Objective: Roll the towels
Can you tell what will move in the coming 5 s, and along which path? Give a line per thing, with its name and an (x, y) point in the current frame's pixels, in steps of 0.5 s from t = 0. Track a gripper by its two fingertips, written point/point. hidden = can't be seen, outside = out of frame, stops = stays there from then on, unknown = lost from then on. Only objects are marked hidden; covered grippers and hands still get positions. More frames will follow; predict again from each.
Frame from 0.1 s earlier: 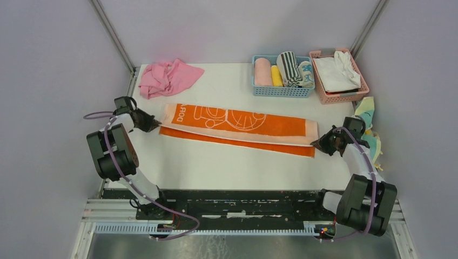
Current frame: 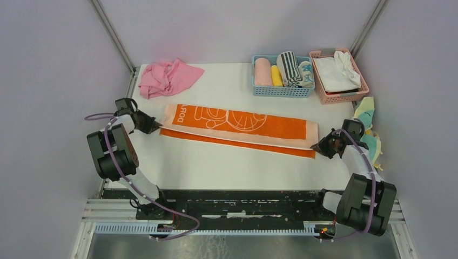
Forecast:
robot's left gripper: (161, 125)/(161, 125) (162, 129)/(162, 129) (162, 135)/(162, 135) (162, 134)/(162, 134) (162, 134)/(162, 134) (160, 134)/(160, 134) (157, 127)/(157, 127) (158, 132)/(158, 132) (157, 136)/(157, 135) stops
robot's right gripper: (313, 147)/(313, 147) (313, 150)/(313, 150) (314, 152)/(314, 152) (313, 158)/(313, 158) (316, 162)/(316, 162) (310, 167)/(310, 167) (311, 132)/(311, 132) (311, 149)/(311, 149) (310, 150)/(310, 150) (315, 140)/(315, 140) (313, 138)/(317, 144)

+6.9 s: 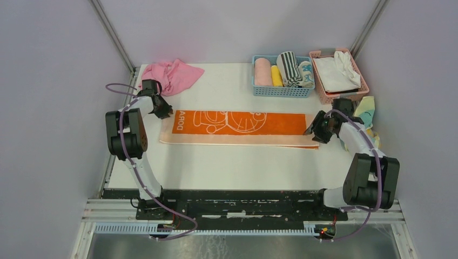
orange towel with peach border: (238, 128) (238, 129) (238, 129) (238, 130) (238, 131) (237, 131) (237, 131) (237, 131) (254, 133) (268, 132) (252, 133)
robot's left gripper: (170, 115)/(172, 113) (170, 115)/(173, 113) (170, 115)/(173, 113) (169, 116)/(172, 113) (170, 116)/(173, 113) (170, 116)/(175, 112) (170, 116)/(175, 112) (169, 116)/(175, 112) (166, 113)/(174, 107) (189, 138)/(199, 131) (198, 137)/(203, 133)
robot's right gripper: (305, 133)/(313, 138) (314, 141)/(319, 145) (316, 143)/(319, 145) (319, 147)/(319, 147) (317, 149)/(322, 153) (314, 130)/(323, 135) (309, 139)/(318, 144) (310, 141)/(313, 142) (330, 132)/(330, 132) (335, 116)/(335, 116) (267, 115)/(267, 115)

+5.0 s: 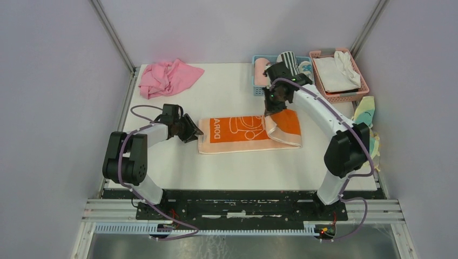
orange towel with peach border: (252, 133) (242, 134) (240, 134) (238, 135) (237, 136) (236, 136) (235, 137) (233, 136) (231, 136) (228, 136) (226, 136)
robot's left gripper: (198, 137)/(203, 133) (199, 139)/(201, 137) (199, 139)/(201, 137) (200, 139)/(202, 137) (196, 140)/(198, 138) (197, 141)/(199, 140) (194, 142)/(197, 140) (188, 138)/(195, 134) (204, 144)/(207, 142) (193, 147)/(197, 143) (198, 129)/(201, 126)
robot's right gripper: (266, 115)/(266, 115) (225, 124)/(225, 124) (214, 130)/(214, 130) (209, 135)/(209, 135) (212, 129)/(212, 129) (207, 130)/(207, 130) (202, 137)/(210, 137) (244, 122)/(255, 124) (260, 132)/(268, 137) (261, 124)/(268, 130) (245, 110)/(251, 115)

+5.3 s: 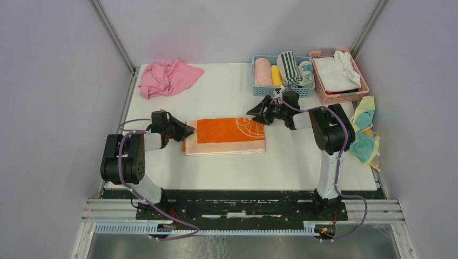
orange towel with peach border: (225, 136) (229, 136) (226, 138) (227, 138) (230, 129) (230, 128) (231, 128) (231, 129) (231, 130) (231, 131) (228, 134)
robot's left gripper: (192, 131)/(193, 129) (207, 114)/(211, 110) (202, 106)/(211, 100) (196, 138)/(205, 132) (215, 111)/(223, 107) (212, 122)/(221, 119) (213, 155)/(219, 153) (197, 150)/(211, 142) (191, 160)/(203, 149) stops
robot's right gripper: (249, 113)/(254, 119) (254, 129)/(260, 134) (258, 139)/(268, 139) (257, 153)/(265, 153) (247, 159)/(255, 158) (240, 145)/(247, 146) (238, 153)/(245, 154) (239, 160)/(247, 152) (239, 168)/(242, 156) (238, 168)/(240, 161) (228, 168)/(228, 168)

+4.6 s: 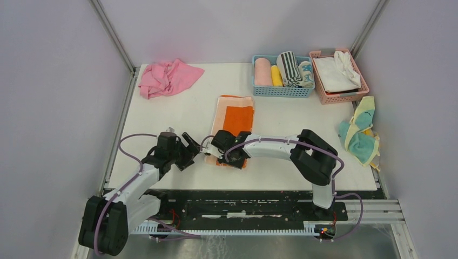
robot's left gripper: (194, 161)/(205, 149) (194, 160)/(204, 148) (198, 162)/(206, 152) (197, 151)/(198, 150) (181, 152)/(190, 141) (190, 156)/(199, 145) (194, 152)/(201, 145) (196, 146)/(202, 139) (197, 145)/(203, 138) (197, 144)/(204, 136) (198, 141)/(206, 132)
robot's right gripper: (237, 167)/(238, 163) (226, 167)/(226, 167) (222, 166)/(222, 166) (218, 166)/(218, 166) (218, 160)/(218, 160) (219, 159)/(219, 159) (219, 159)/(219, 159) (218, 152)/(224, 149) (215, 156)/(222, 149) (219, 149)/(219, 149) (221, 149)/(221, 149)

